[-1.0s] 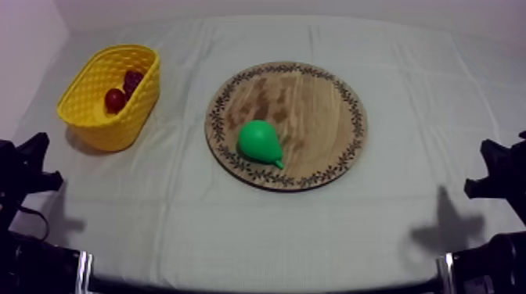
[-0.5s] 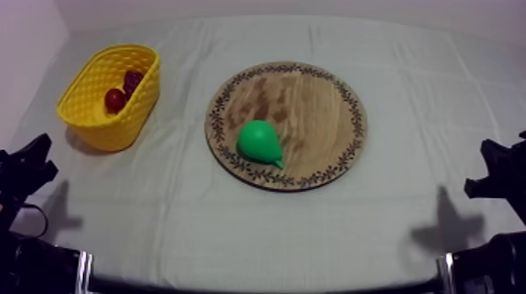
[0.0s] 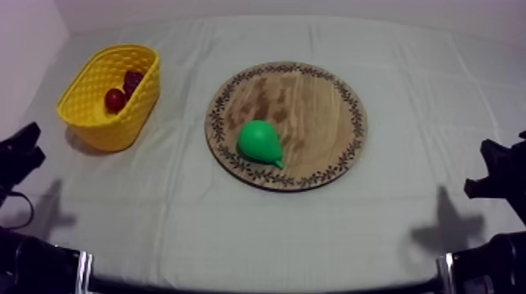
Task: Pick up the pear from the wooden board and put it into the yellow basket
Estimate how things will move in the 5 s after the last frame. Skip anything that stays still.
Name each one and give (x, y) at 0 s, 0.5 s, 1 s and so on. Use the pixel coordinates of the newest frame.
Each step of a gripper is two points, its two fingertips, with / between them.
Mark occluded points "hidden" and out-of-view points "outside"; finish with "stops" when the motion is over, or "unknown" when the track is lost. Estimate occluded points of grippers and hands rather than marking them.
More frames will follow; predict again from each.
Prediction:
robot's left gripper: (39, 131)/(39, 131) (25, 45)/(25, 45) outside (197, 22)/(197, 22) (224, 91)/(224, 92) (206, 102)/(243, 106) (187, 119)/(250, 126) (205, 129)/(266, 136) (222, 140)/(279, 146) (233, 140)/(288, 147) (238, 140)/(282, 146)

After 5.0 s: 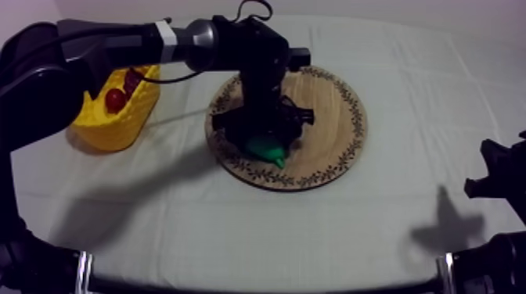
green pear: (264, 143) (228, 111) (193, 79) (133, 67) (100, 71) (106, 98) (114, 110) (122, 112) stops
robot's left gripper: (238, 140)/(282, 146) (237, 125)/(275, 132) (178, 79)/(218, 83) (101, 50)/(135, 50) (86, 81)/(118, 80) (84, 86)/(121, 86) (79, 77)/(126, 70) (76, 62)/(86, 58) (30, 74)/(30, 74) (21, 99)/(21, 99) (43, 131)/(43, 131)

